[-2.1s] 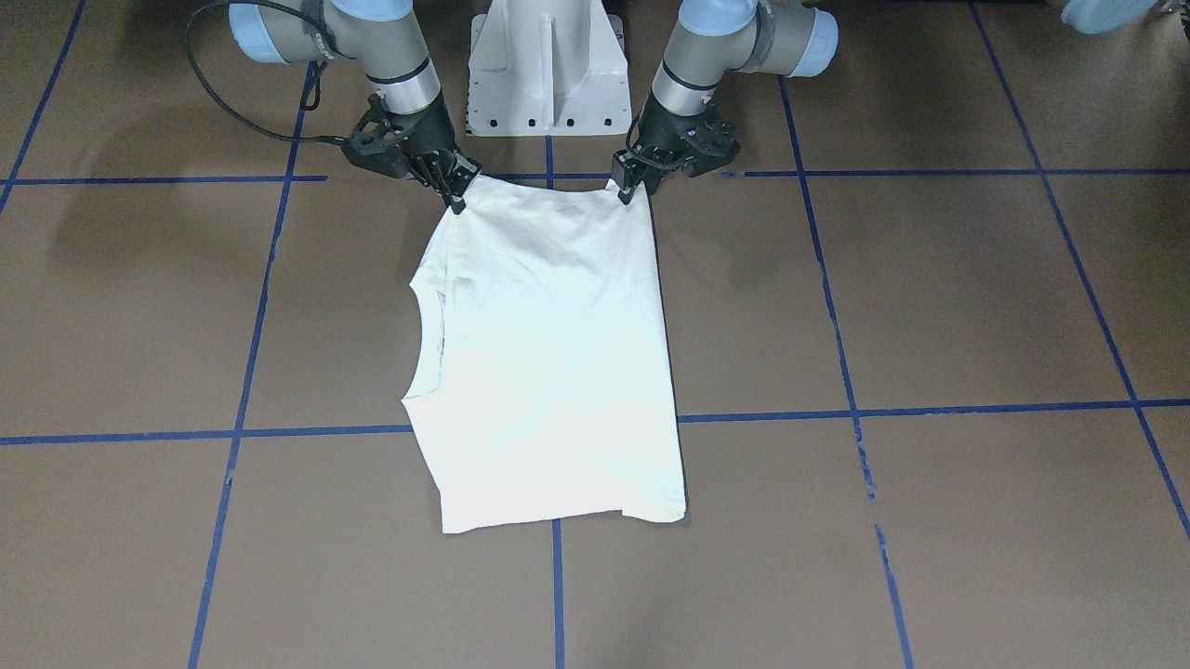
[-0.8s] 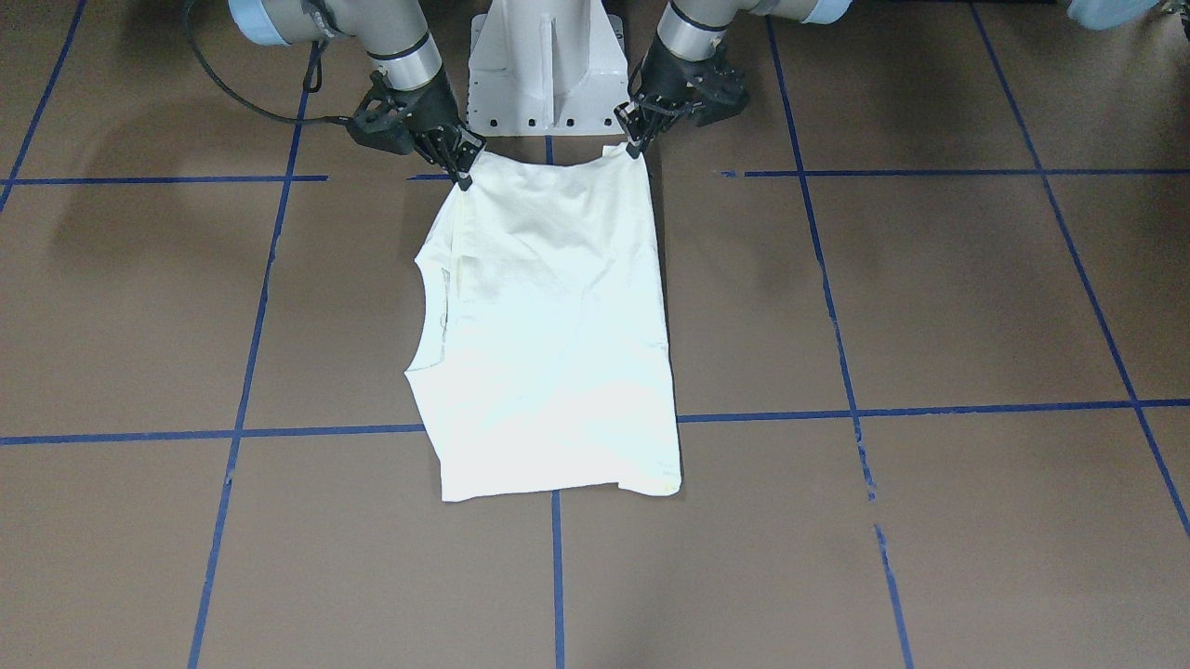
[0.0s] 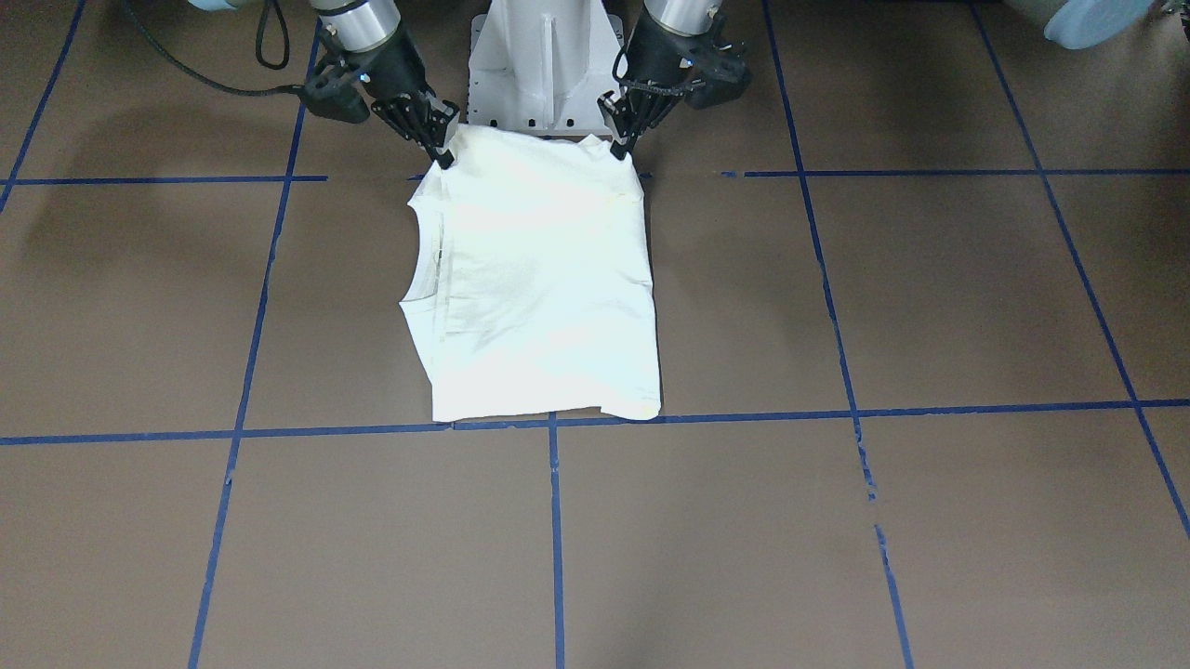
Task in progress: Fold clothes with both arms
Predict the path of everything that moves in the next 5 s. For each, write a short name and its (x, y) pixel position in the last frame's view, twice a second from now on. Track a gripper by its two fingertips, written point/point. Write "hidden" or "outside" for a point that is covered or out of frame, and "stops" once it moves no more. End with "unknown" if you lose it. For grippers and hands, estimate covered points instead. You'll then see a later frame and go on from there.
white T-shirt: (537, 279) (536, 323) (534, 345) (532, 354) (530, 363) stops
robot's left gripper: (619, 159)/(618, 159) (637, 254)/(636, 254) (624, 315)/(623, 315) (632, 358)/(630, 359) (687, 351)/(661, 353) (692, 347)/(672, 348) (690, 346)/(674, 347) (682, 338)/(682, 338) (687, 334)/(686, 334) (685, 332)/(684, 332) (612, 346)/(612, 346)
robot's right gripper: (449, 168)/(447, 167) (455, 266)/(452, 265) (441, 334)/(438, 333) (435, 370)/(432, 369) (428, 381)/(425, 380) (406, 425)/(380, 408) (451, 368)/(398, 344) (478, 319)/(463, 315) (467, 399)/(467, 399) (407, 519)/(407, 519) (270, 509)/(270, 509)

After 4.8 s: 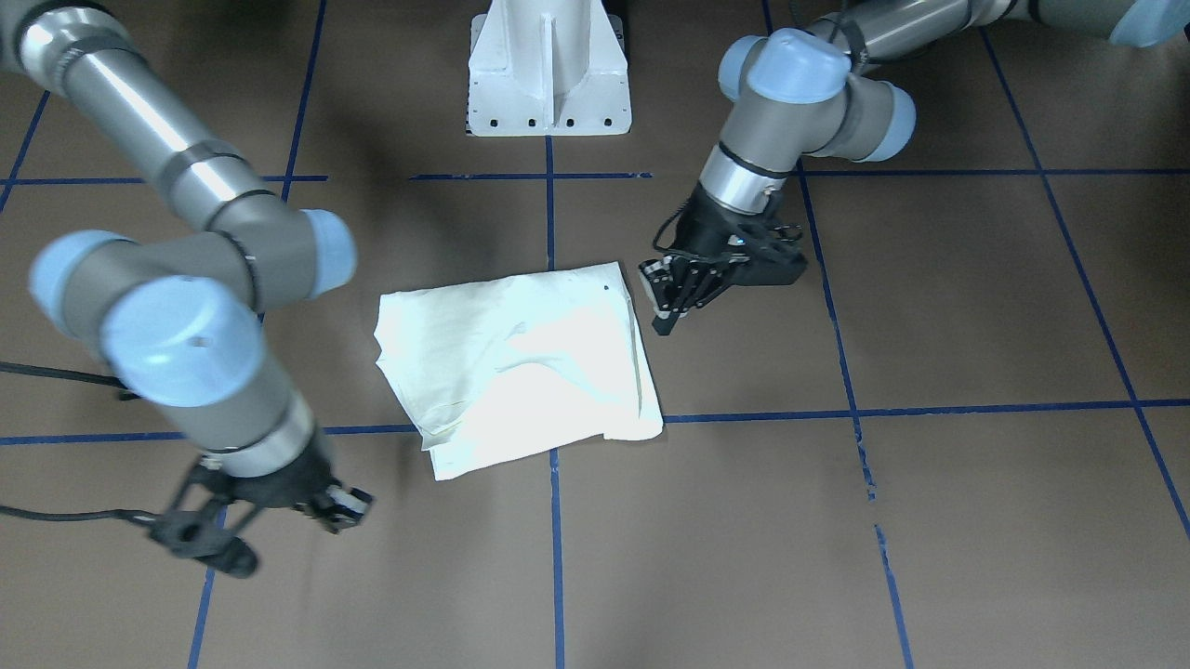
robot's left gripper: (659, 334)/(659, 334) (574, 357)/(574, 357) (518, 348)/(518, 348) (525, 382)/(525, 382) (612, 455)/(611, 455) (651, 433)/(648, 432) (647, 413)/(620, 411) (644, 409)/(620, 408) (634, 408)/(628, 407) (627, 405)/(626, 405) (648, 399)/(647, 399)
robot's right gripper: (344, 528)/(344, 528) (236, 492)/(236, 492) (222, 480)/(222, 480) (220, 478)/(220, 478) (224, 473)/(224, 473) (221, 464)/(219, 463) (209, 446)/(194, 442) stops

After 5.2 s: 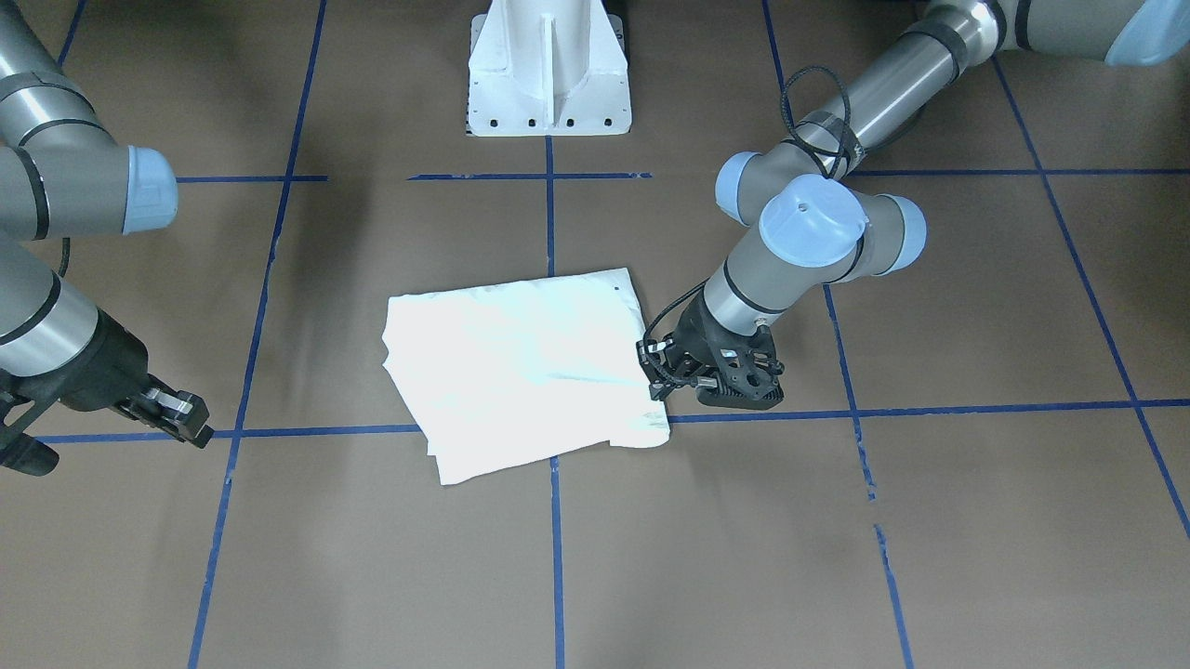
robot's left gripper: (657, 397)/(656, 397) (670, 400)/(668, 400) (766, 408)/(728, 407) (899, 373)/(858, 364) (1098, 333)/(1048, 318) outside outside outside outside/(1180, 181) outside/(1183, 172) outside/(1183, 172)
robot's right gripper: (209, 443)/(192, 438) (210, 443)/(190, 437) (170, 433)/(149, 426) (51, 401)/(25, 397) outside outside outside outside stops

